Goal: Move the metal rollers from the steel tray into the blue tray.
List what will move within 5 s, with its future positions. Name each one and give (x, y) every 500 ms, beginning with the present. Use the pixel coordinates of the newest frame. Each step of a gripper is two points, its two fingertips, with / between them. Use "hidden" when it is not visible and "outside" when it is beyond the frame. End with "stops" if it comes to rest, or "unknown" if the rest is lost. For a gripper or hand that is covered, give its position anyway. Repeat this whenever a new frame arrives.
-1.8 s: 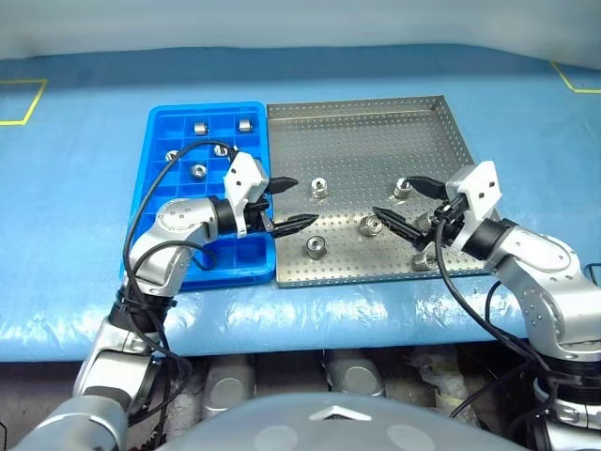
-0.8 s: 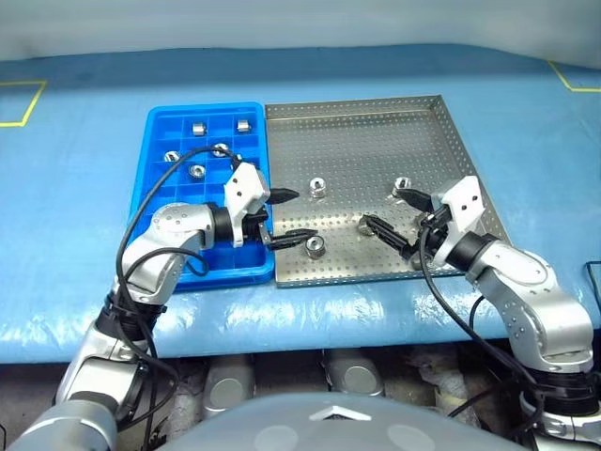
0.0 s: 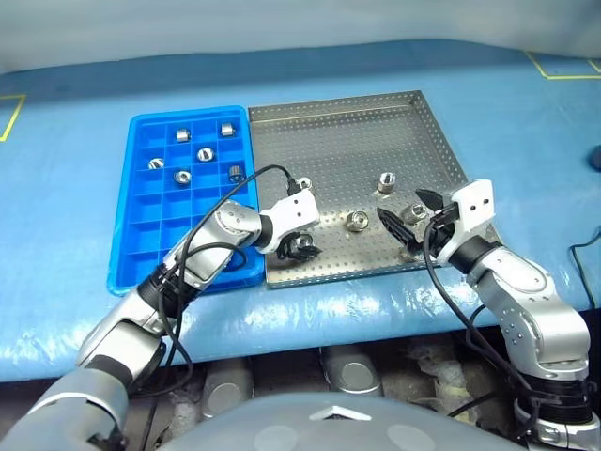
metal roller: (303, 244) (300, 238) (228, 199) (205, 199) (182, 199) (161, 204) (153, 209) (149, 211) hidden hidden (184, 193)
metal roller: (304, 187) (300, 186) (305, 187) (311, 188) (317, 188) (312, 189) (304, 189) (304, 180) (262, 184) (205, 238) (180, 247)
metal roller: (356, 222) (352, 220) (357, 222) (363, 223) (368, 225) (363, 225) (356, 223) (354, 223) (357, 224) hidden hidden
metal roller: (386, 182) (381, 180) (387, 182) (393, 185) (400, 187) (395, 186) (387, 184) (384, 183) (387, 185) (408, 193) (417, 197)
metal roller: (413, 213) (409, 211) hidden hidden hidden (421, 219) (414, 216) (412, 214) hidden (433, 227) (442, 233)
left gripper: (311, 228)/(322, 251) (311, 228)/(317, 245) (240, 187)/(253, 200) (266, 180)/(280, 191) (292, 173)/(308, 181) (306, 170)/(321, 175) (308, 180)/(324, 191) (311, 173)/(324, 185) (269, 174)/(281, 190) (210, 226)/(225, 246) (177, 232)/(201, 250)
right gripper: (377, 208)/(415, 191) (382, 196)/(424, 180) (329, 223)/(358, 193) (337, 219)/(369, 191) (346, 216)/(379, 189) (356, 213)/(393, 188) (359, 211)/(397, 186) (356, 207)/(395, 182) (331, 222)/(363, 190) (285, 255)/(302, 209) (279, 255)/(296, 209)

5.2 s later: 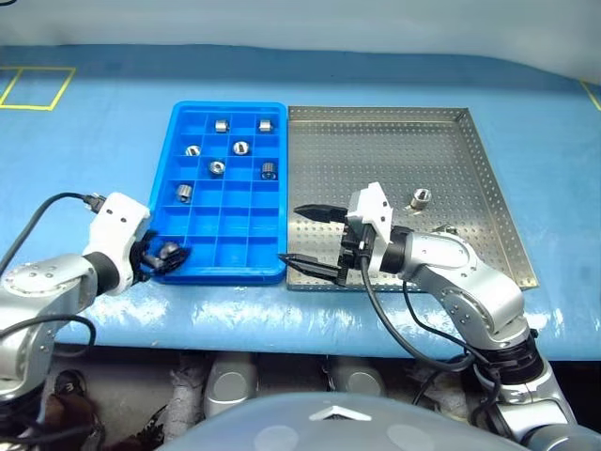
metal roller: (184, 193) (185, 194) (155, 208) (128, 224) (125, 226) (127, 225) hidden (178, 196) (172, 197) (167, 199) (156, 204)
metal roller: (170, 251) (172, 254) (148, 271) (128, 284) (125, 286) (131, 281) (148, 267) hidden hidden hidden hidden
metal roller: hidden (385, 233) (362, 225) (338, 222) (322, 215) (287, 204) (208, 207) (193, 225) hidden hidden hidden
metal roller: (421, 198) (421, 198) (392, 187) (364, 178) (360, 177) (368, 179) (396, 188) (413, 196) (408, 193) (402, 191) (393, 187)
metal roller: (446, 235) (447, 235) (419, 219) (393, 207) (390, 205) (399, 209) (423, 222) (440, 232) hidden hidden hidden
metal roller: hidden hidden (418, 257) (399, 246) (395, 244) (395, 245) hidden hidden hidden (424, 263) (418, 259)
left gripper: (163, 235)/(191, 251) (272, 176)/(303, 208) (359, 195)/(377, 231) (348, 211)/(359, 240) (335, 206)/(345, 225) (301, 194)/(312, 212) (222, 195)/(236, 211) (214, 208)/(230, 222) (256, 198)/(274, 219) (299, 187)/(319, 216) (326, 192)/(344, 226)
right gripper: (277, 256)/(293, 210) (316, 232)/(344, 196) (376, 233)/(416, 209) (376, 230)/(418, 206) (360, 232)/(399, 205) (330, 242)/(362, 209) (290, 242)/(313, 204) (290, 238)/(312, 200) (320, 220)/(350, 191) (350, 202)/(388, 182) (371, 189)/(409, 176)

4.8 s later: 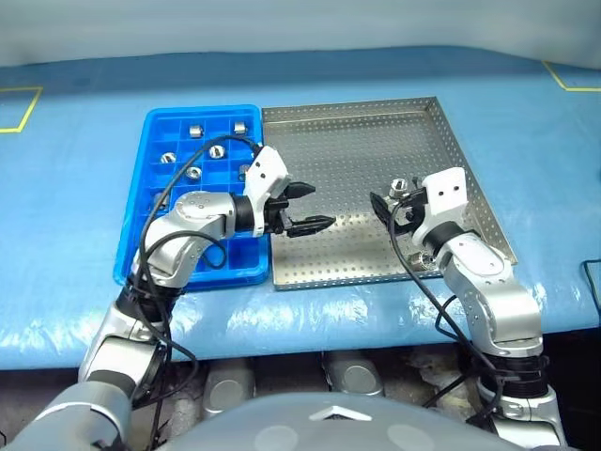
metal roller: (161, 201) (148, 208) (147, 209) hidden hidden (166, 198) (166, 198) hidden (179, 192) (172, 195) (162, 200)
metal roller: hidden (143, 266) (142, 267) (153, 260) hidden hidden hidden (154, 257) (166, 250) (162, 252) (154, 258)
metal roller: hidden (173, 232) (172, 233) hidden hidden hidden hidden hidden (201, 220) (194, 223) (185, 226)
metal roller: (397, 189) (386, 184) (388, 180) (361, 169) (379, 178) (403, 189) (402, 190) (349, 160) (255, 180) (227, 190) (216, 197)
metal roller: hidden hidden hidden hidden hidden hidden hidden hidden (449, 232) (442, 228) (433, 222)
metal roller: (422, 261) (413, 255) (412, 255) (420, 261) (424, 264) (427, 265) (427, 265) (424, 261) (437, 273) (434, 270) (426, 264)
left gripper: (316, 189)/(336, 219) (339, 197)/(355, 237) (333, 198)/(350, 237) (272, 184)/(295, 220) (271, 185)/(295, 219) (282, 189)/(306, 223) (283, 191)/(307, 225) (227, 179)/(257, 212) (174, 190)/(210, 219) (213, 192)/(246, 223) (275, 192)/(303, 225)
right gripper: (370, 193)/(414, 179) (373, 184)/(402, 172) (376, 178)/(395, 164) (335, 160)/(359, 150) (354, 168)/(378, 155) (383, 183)/(406, 167) (388, 191)/(405, 175) (333, 164)/(359, 152) (243, 189)/(268, 169) (279, 198)/(305, 181) (348, 203)/(375, 191)

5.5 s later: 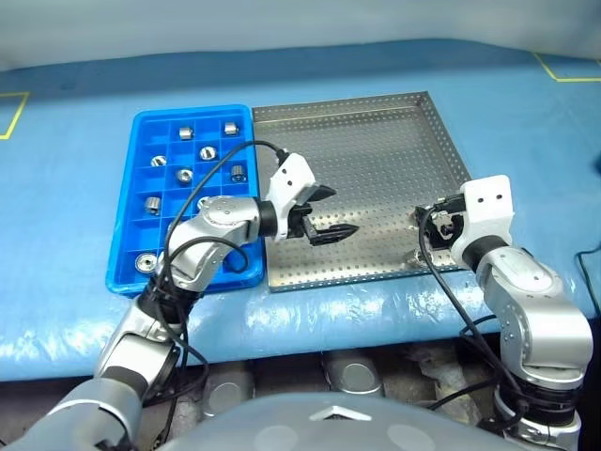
metal roller: (152, 205) (134, 216) (138, 214) (142, 211) (146, 210) (144, 210) hidden (179, 191) hidden (149, 205) (151, 204)
metal roller: (146, 263) (132, 275) (134, 273) (138, 270) (141, 268) hidden (157, 255) (165, 248) (169, 246) hidden hidden
metal roller: (176, 229) (162, 239) (163, 238) (168, 235) (171, 233) hidden (189, 223) (198, 219) (202, 219) hidden hidden
metal roller: (206, 204) (188, 211) (190, 210) (195, 208) (199, 207) hidden (217, 199) (227, 196) (231, 195) (209, 202) (205, 204)
metal roller: (424, 217) (405, 207) (418, 204) (419, 205) (417, 206) (370, 178) (255, 198) (228, 233) (225, 248) (208, 260) hidden
metal roller: (419, 258) (405, 248) (407, 249) (410, 252) (413, 254) (413, 254) hidden (439, 275) hidden (416, 254) (416, 255)
left gripper: (337, 192)/(360, 227) (349, 193)/(370, 231) (343, 194)/(365, 230) (339, 194)/(362, 230) (337, 194)/(360, 230) (301, 186)/(324, 223) (189, 192)/(222, 225) (175, 190)/(209, 221) (211, 185)/(240, 219) (299, 209)/(319, 247) (319, 219)/(338, 258)
right gripper: (417, 208)/(444, 201) (411, 208)/(438, 197) (401, 201)/(427, 187) (398, 202)/(423, 187) (399, 207)/(420, 190) (351, 179)/(380, 167) (239, 207)/(265, 189) (210, 243)/(234, 222) (271, 211)/(299, 188) (357, 233)/(388, 212) (384, 245)/(412, 226)

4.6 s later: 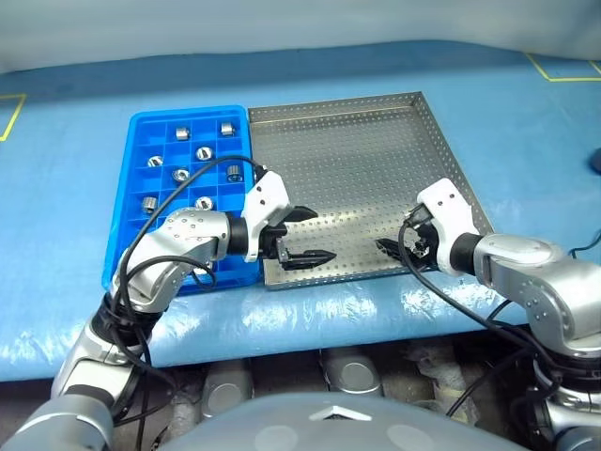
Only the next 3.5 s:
metal roller: (149, 205) (151, 204) (153, 203) (155, 203) (168, 196) (169, 196) (165, 198) (162, 199)
metal roller: hidden hidden hidden (148, 260) (158, 253) hidden hidden hidden
metal roller: hidden hidden hidden (179, 227) (190, 223) hidden hidden hidden
metal roller: (204, 204) (206, 204) (207, 204) (210, 203) (221, 200) (221, 200) (218, 200) (215, 201)
metal roller: (204, 262) hidden hidden hidden (223, 256) (220, 256) (217, 257) (213, 257)
metal roller: (416, 254) (416, 255) (416, 256) (388, 242) (281, 212) hidden hidden hidden
left gripper: (318, 215)/(337, 255) (319, 220)/(339, 259) (319, 225)/(340, 263) (298, 217)/(321, 253) (203, 172)/(237, 202) (214, 169)/(247, 199) (252, 176)/(281, 208) (289, 182)/(315, 217)
right gripper: (375, 241)/(406, 220) (387, 246)/(414, 228) (399, 251)/(422, 236) (376, 241)/(397, 228) (267, 216)/(283, 199) (276, 205)/(297, 186) (315, 196)/(343, 176) (354, 188)/(390, 166)

